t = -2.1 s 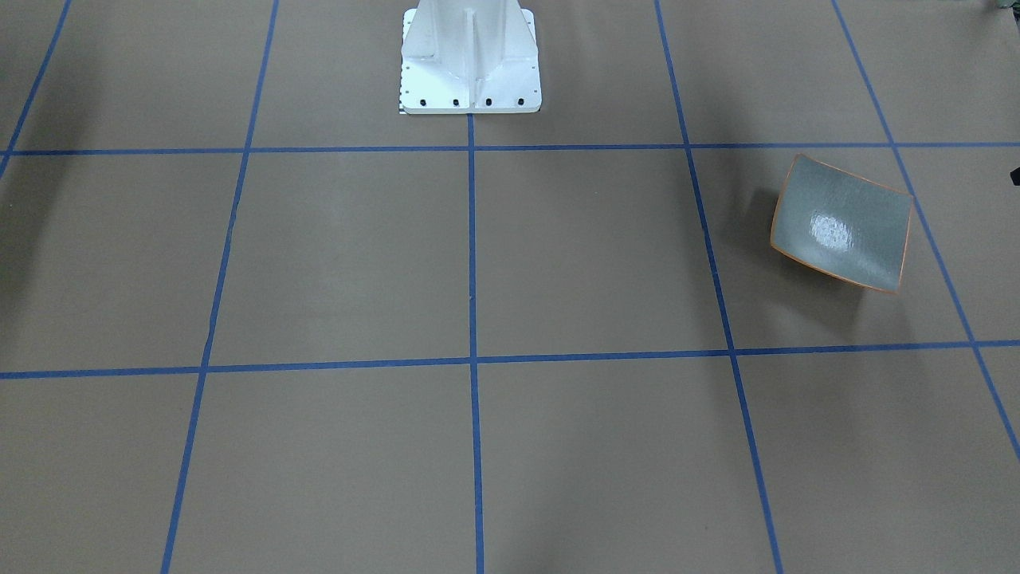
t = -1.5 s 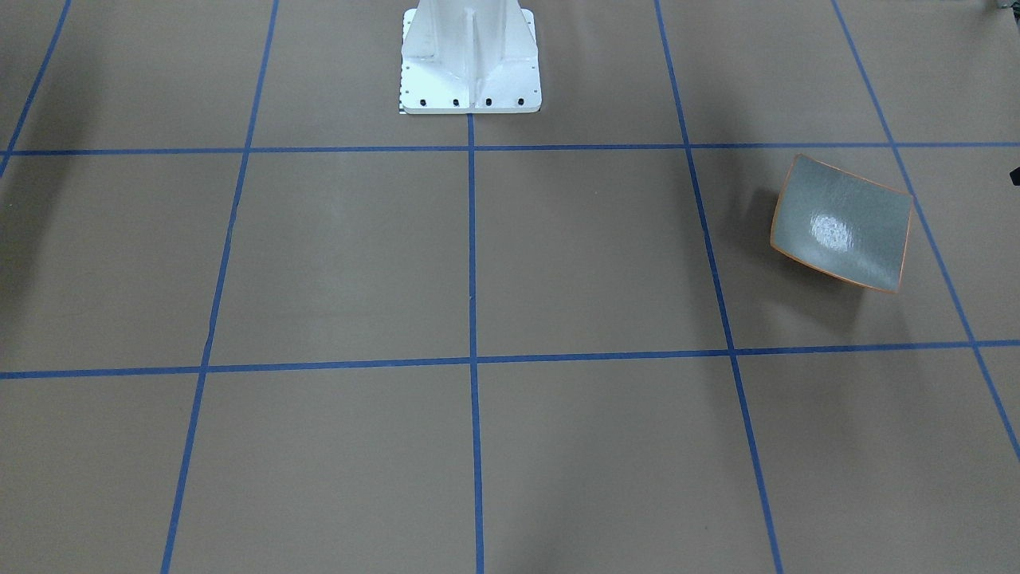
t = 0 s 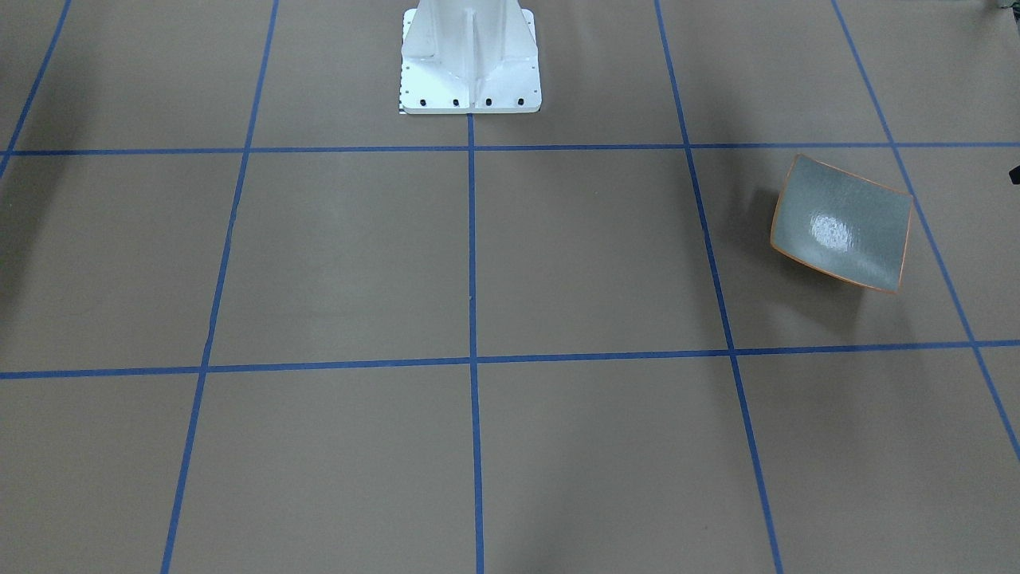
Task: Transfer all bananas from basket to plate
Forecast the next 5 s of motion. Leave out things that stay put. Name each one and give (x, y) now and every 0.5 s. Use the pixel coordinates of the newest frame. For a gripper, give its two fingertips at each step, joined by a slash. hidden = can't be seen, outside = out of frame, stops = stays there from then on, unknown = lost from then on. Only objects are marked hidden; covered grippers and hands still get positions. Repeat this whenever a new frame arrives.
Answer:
yellow banana: hidden hidden hidden hidden hidden hidden hidden hidden hidden (154, 353) (282, 297)
robot's left gripper: outside/(1012, 180) outside/(1012, 180) outside/(1012, 180) outside/(1013, 181) outside/(1013, 182) outside/(1013, 182) outside/(1016, 187) outside outside/(981, 243) (844, 282)/(790, 240) (657, 245)/(612, 198)
robot's right gripper: outside outside outside outside outside outside outside outside (9, 382)/outside (176, 363)/(153, 356) (325, 309)/(307, 300)

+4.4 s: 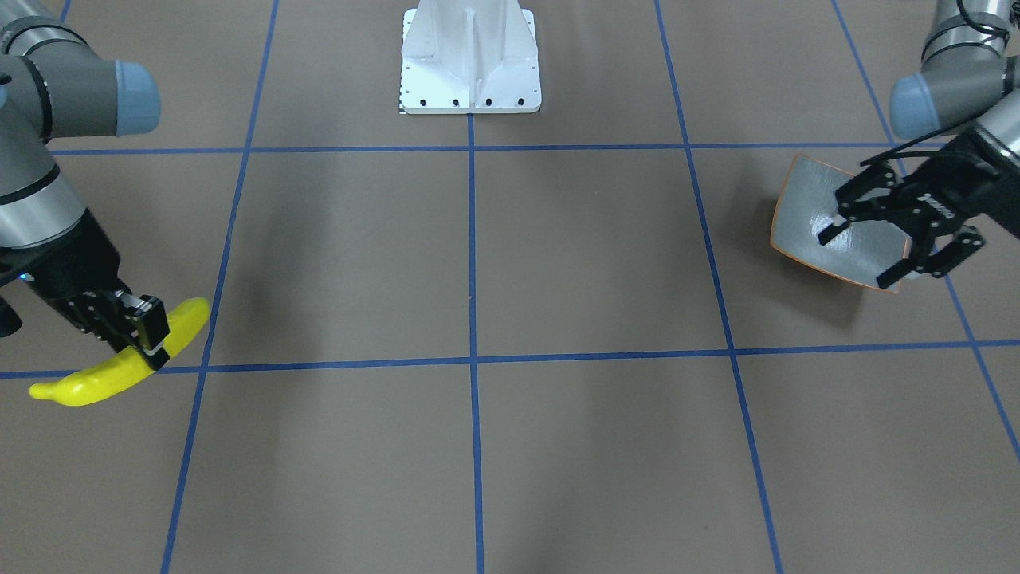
yellow banana: (127, 365) (255, 309) (383, 253) (456, 219) (481, 205) (503, 198) (519, 205) (589, 215) (735, 229) (820, 242) (838, 254)
robot's left gripper: (893, 286)/(836, 246) (685, 254)/(639, 207) (600, 220)/(557, 168) (573, 194)/(532, 140) (557, 180)/(519, 126) (533, 162)/(518, 140) (538, 165)/(524, 144) (618, 183)/(604, 167) (776, 192)/(763, 181) (849, 195)/(839, 187) (859, 196)/(847, 187)
robot's right gripper: (143, 372)/(118, 366) (294, 322)/(275, 313) (419, 261)/(400, 254) (502, 210)/(480, 207) (521, 198)/(499, 196) (523, 198)/(501, 196) (527, 187)/(472, 189) (428, 227)/(372, 225) (249, 296)/(193, 287) (61, 303)/outside outside

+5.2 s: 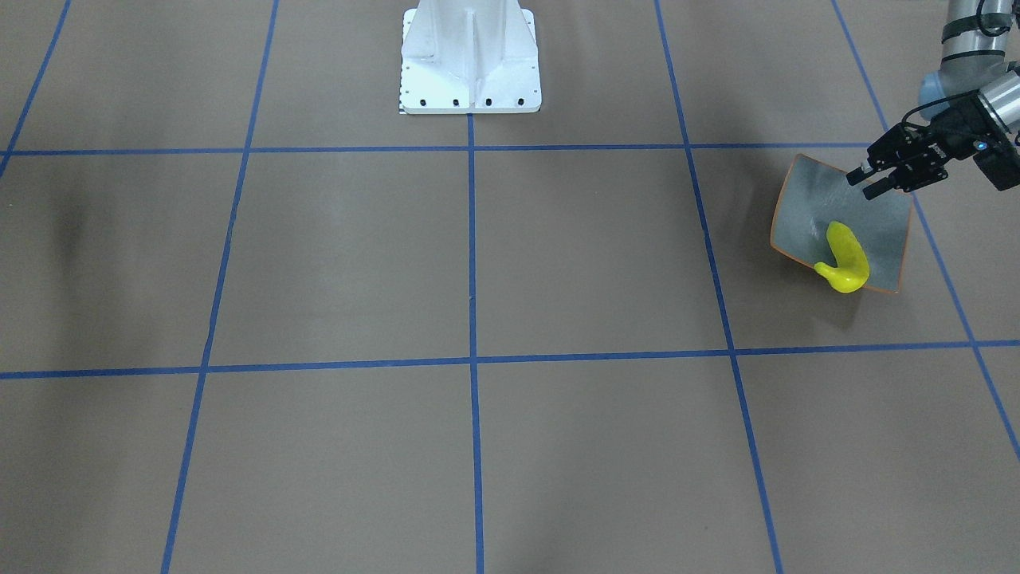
yellow banana: (846, 260) (842, 242) (838, 225) (835, 212) stops
robot's left gripper: (862, 194)/(847, 180) (876, 196)/(852, 166) (883, 217)/(857, 183) (883, 220)/(857, 185) (882, 220)/(856, 184) (882, 220)/(856, 184) (882, 220)/(856, 184) (883, 221)/(857, 186) (880, 238)/(851, 199) (854, 249)/(829, 209) (769, 254)/(751, 225)

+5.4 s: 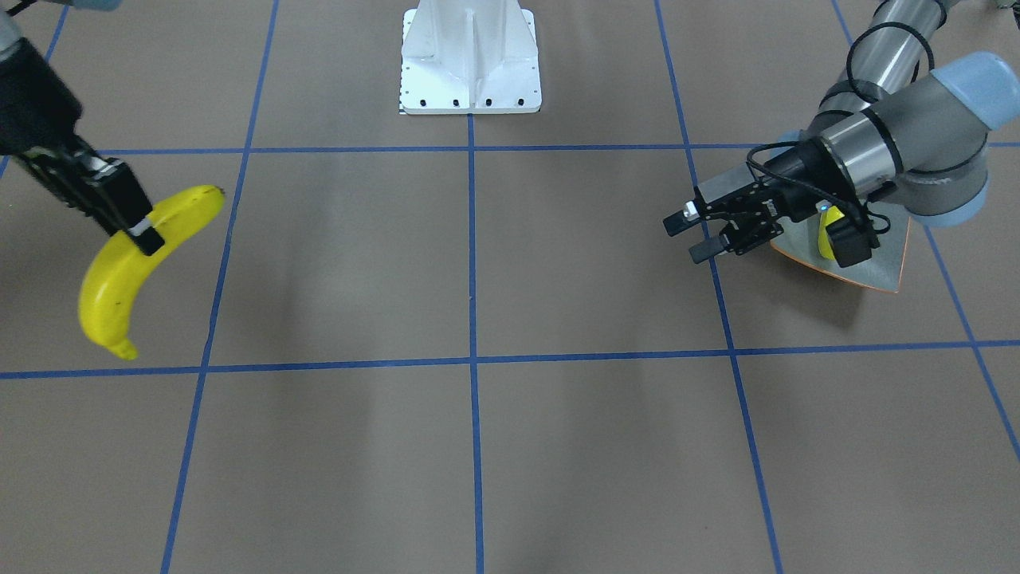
yellow banana: (134, 262) (278, 246) (372, 220) (426, 199) (447, 185) (469, 170) (482, 161) (486, 158) (491, 158) (532, 163) (707, 180)
robot's left gripper: (696, 258)/(672, 231) (577, 200)/(540, 170) (524, 140)/(483, 101) (519, 129)/(480, 86) (515, 121)/(477, 76) (506, 114)/(473, 73) (495, 109)/(472, 79) (493, 108)/(473, 81) (491, 106)/(478, 89) (549, 121)/(536, 106) (702, 152)/(690, 139)
robot's right gripper: (136, 253)/(113, 244) (288, 233)/(262, 228) (398, 208)/(373, 208) (454, 170)/(429, 173) (482, 152)/(456, 157) (494, 142)/(468, 148) (499, 136)/(473, 142) (500, 133)/(474, 139) (501, 130)/(456, 143) (402, 187)/(343, 197) (239, 263)/(180, 259)

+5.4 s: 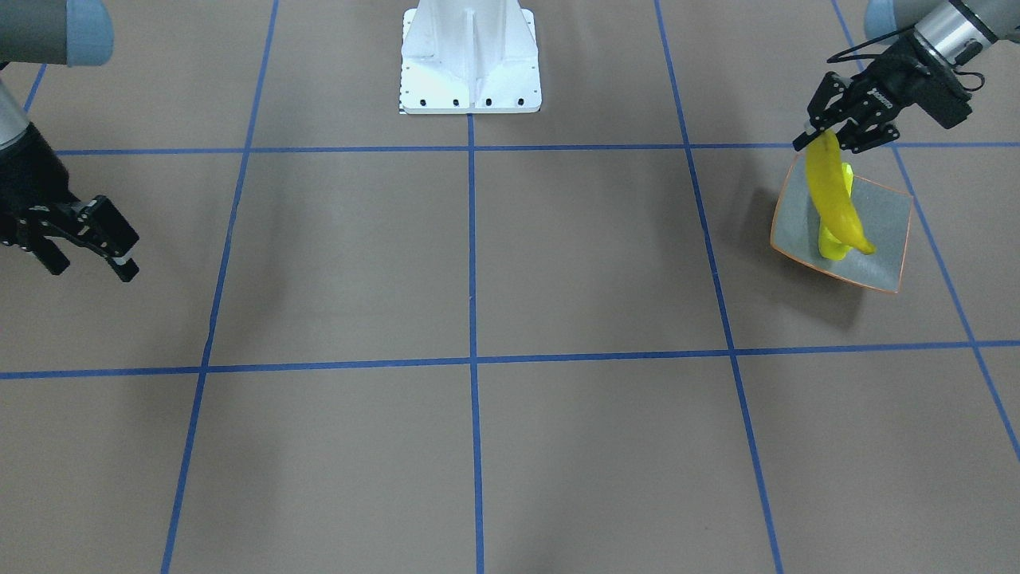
yellow banana: (832, 193) (916, 220) (898, 224) (868, 226) (851, 226) stops
robot's left gripper: (800, 161)/(786, 149) (895, 190)/(878, 181) (905, 199)/(888, 189) (905, 200)/(871, 180) (894, 198)/(853, 164) (889, 213)/(848, 177) (889, 215)/(847, 178) (889, 215)/(847, 178) (888, 218)/(846, 180) stops
robot's right gripper: (128, 280)/(63, 274) outside outside outside outside outside outside outside outside outside outside

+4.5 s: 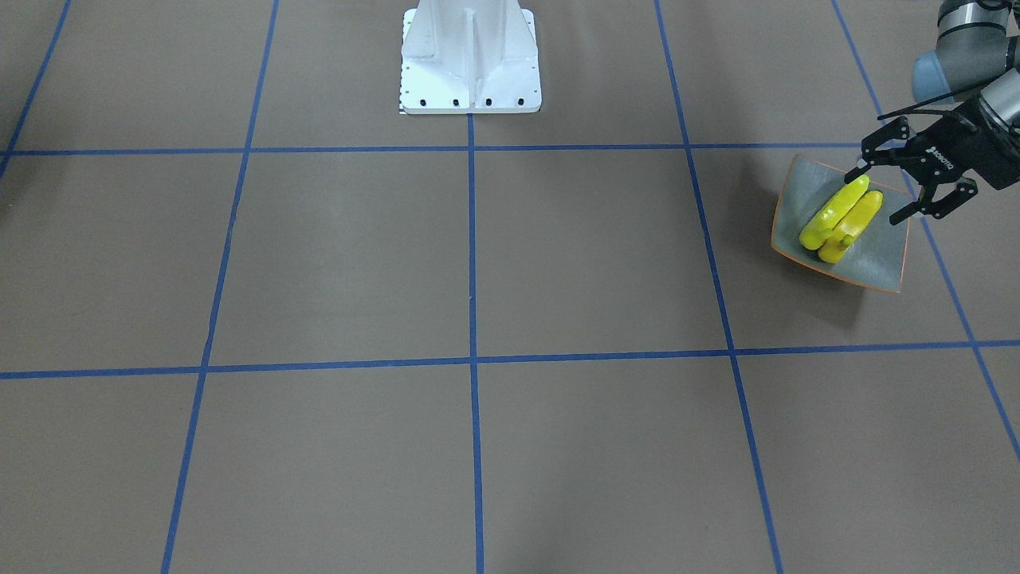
yellow banana: hidden hidden hidden hidden hidden hidden (62, 285) (194, 236) (326, 186) (438, 148) (474, 154)
robot's left gripper: (887, 221)/(845, 183) (885, 224)/(843, 186) (884, 236)/(843, 198) (875, 242)/(833, 204) (837, 264)/(794, 226) (713, 276)/(669, 230) (542, 221)/(497, 166) (475, 165)/(434, 103) (463, 151)/(425, 87) (461, 146)/(424, 84) (448, 133)/(428, 98)
robot's right gripper: outside outside outside outside outside outside (8, 351)/outside (237, 268)/(219, 270) (385, 185)/(365, 193) (431, 167)/(411, 177) (439, 160)/(414, 173)

